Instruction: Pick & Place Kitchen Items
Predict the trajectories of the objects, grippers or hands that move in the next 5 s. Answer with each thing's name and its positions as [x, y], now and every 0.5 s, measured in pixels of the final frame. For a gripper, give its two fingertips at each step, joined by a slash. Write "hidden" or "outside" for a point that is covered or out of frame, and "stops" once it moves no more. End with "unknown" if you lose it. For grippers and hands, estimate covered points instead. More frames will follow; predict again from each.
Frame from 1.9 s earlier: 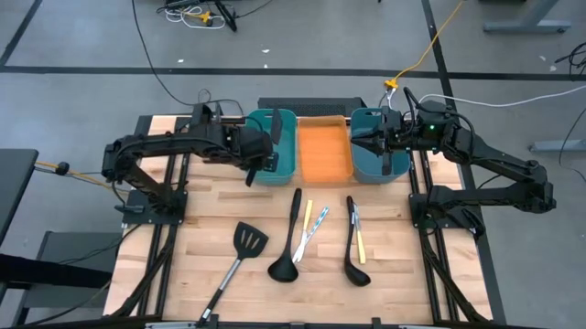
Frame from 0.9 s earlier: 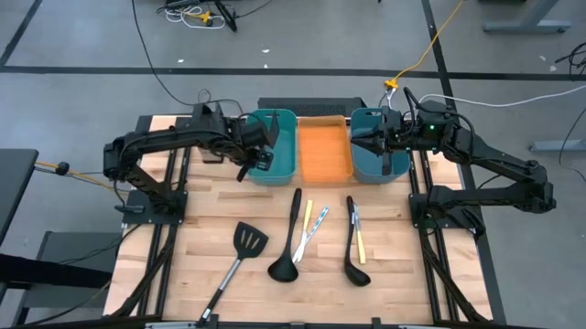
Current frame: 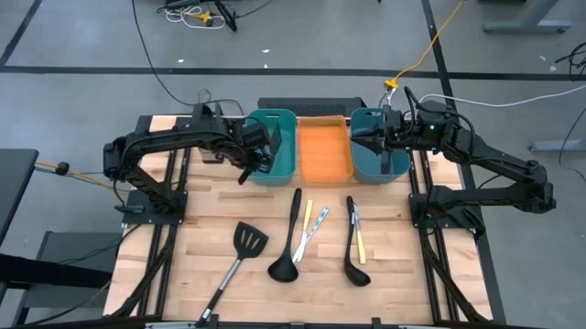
black solid spatula: [264, 150] [265, 155] [268, 165] stops
robot's left gripper: [251, 166]/[256, 167] [250, 164]/[256, 166] [247, 161]/[258, 164] [258, 149]/[268, 154] [279, 141]/[286, 151] [291, 163]/[294, 175] [282, 163]/[285, 175] [265, 155]/[268, 167] [272, 169]/[274, 181] stops
robot's right gripper: [351, 138]/[352, 137] [351, 138]/[352, 137] [351, 138]/[352, 137] [351, 138]/[352, 137] [351, 138]/[352, 137] [351, 139]/[351, 137] [357, 143]/[357, 135] [370, 149]/[370, 138] [371, 153]/[371, 142] [374, 173]/[372, 162] [370, 180]/[367, 168]

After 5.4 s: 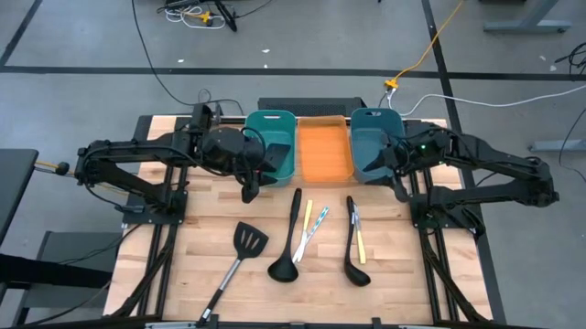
robot's right gripper: [365, 184]/[362, 172] [369, 188]/[365, 176] [367, 190]/[363, 179] [365, 193]/[361, 182] [359, 189]/[362, 182] [363, 199]/[368, 191] [363, 224]/[365, 212] [367, 236]/[368, 223] [363, 234]/[365, 220] [360, 230]/[356, 215] [360, 227]/[349, 214]

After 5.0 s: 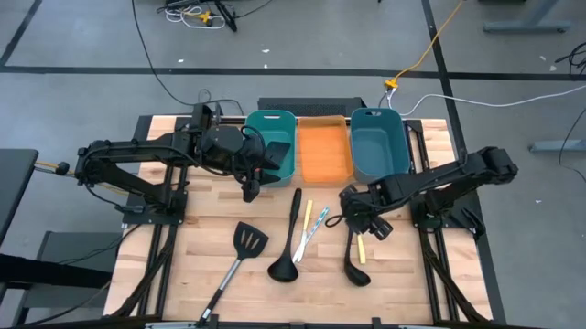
black serving spoon: [353, 249] [353, 249] [353, 249] [353, 249] [353, 249] [347, 248] [340, 246] [340, 246] [339, 246] [335, 246] [330, 244]
robot's right gripper: [360, 227]/[349, 214] [359, 222]/[347, 212] [359, 223]/[347, 214] [357, 223]/[345, 215] [355, 223]/[342, 216] [352, 221]/[343, 216] [350, 220]/[345, 217] [351, 220]/[345, 217] [351, 221]/[345, 218] [345, 222]/[340, 218] [343, 222]/[339, 218]

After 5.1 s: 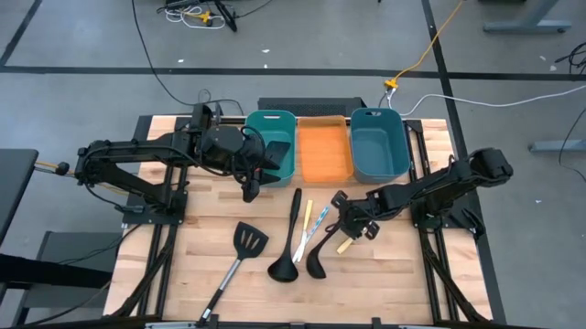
black serving spoon: [329, 243] [327, 234] [327, 222] [330, 205] [337, 194] [347, 187] [359, 180] [368, 169] [368, 160] [368, 154] [382, 139]
robot's right gripper: [343, 223]/[339, 218] [342, 222]/[338, 217] [342, 217]/[340, 211] [347, 202]/[346, 195] [351, 192]/[350, 185] [355, 187]/[355, 179] [360, 183]/[361, 175] [367, 171]/[369, 163] [371, 168]/[373, 161] [376, 167]/[379, 161] [386, 155]/[390, 149]

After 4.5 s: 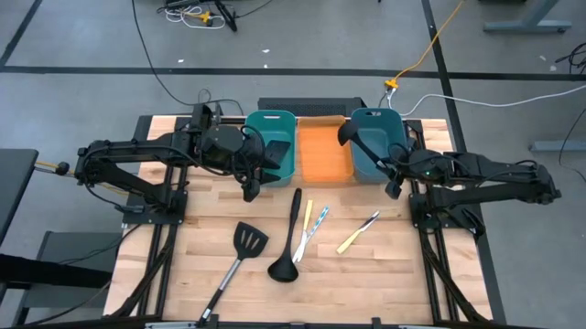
black serving spoon: [368, 154] [382, 139] [397, 124] [408, 113] [405, 122] [398, 132] [389, 136] [390, 134] [387, 143] [386, 156] [385, 158]
robot's right gripper: [376, 167]/[379, 161] [386, 155]/[390, 149] [398, 147]/[402, 141] [409, 144]/[413, 138] [415, 160]/[419, 155] [414, 169]/[418, 165] [407, 171]/[412, 167] [411, 163]/[416, 159] [405, 168]/[409, 164] [410, 181]/[415, 177] [411, 179]/[417, 175]

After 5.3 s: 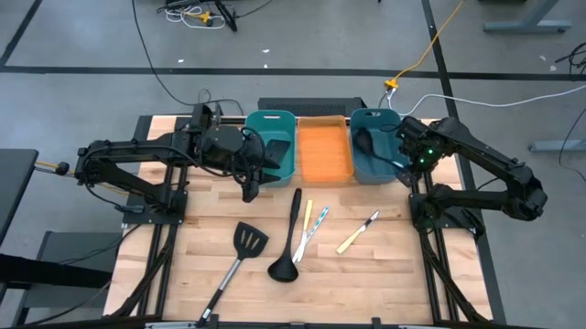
robot's right gripper: [409, 179]/[416, 173] [407, 177]/[416, 169] [400, 155]/[409, 147] [393, 142]/[401, 134] [385, 141]/[391, 132] [368, 153]/[372, 142] [362, 176]/[363, 163] [358, 189]/[356, 174] [353, 208]/[348, 194] [352, 225]/[344, 211] [352, 237]/[343, 225]

